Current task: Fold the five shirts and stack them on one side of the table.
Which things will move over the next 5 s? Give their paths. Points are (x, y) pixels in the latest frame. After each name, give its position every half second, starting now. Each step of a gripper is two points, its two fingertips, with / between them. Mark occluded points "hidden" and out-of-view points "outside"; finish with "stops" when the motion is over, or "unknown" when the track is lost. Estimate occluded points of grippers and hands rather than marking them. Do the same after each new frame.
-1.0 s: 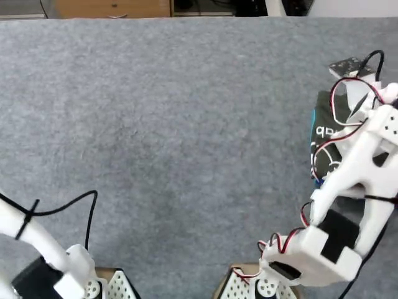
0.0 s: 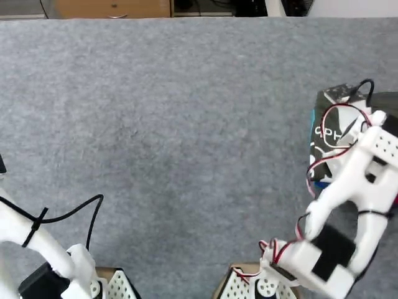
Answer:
left gripper: outside outside (70, 156)/(61, 157) (86, 165)/(79, 166) (100, 170)/(94, 170) (104, 169)/(99, 168) (112, 180)/(107, 179) (120, 195)/(114, 193) (126, 218)/(120, 216) (129, 226)/(124, 224) (129, 226)/(124, 224)
right gripper: (337, 145)/(345, 148) (329, 154)/(337, 155) (320, 164)/(328, 163) (314, 169)/(322, 169) (292, 172)/(299, 171) (259, 174)/(266, 174) (253, 180)/(259, 179) (247, 188)/(253, 187) (240, 205)/(247, 203) (239, 209)/(245, 207) (239, 209)/(245, 207)

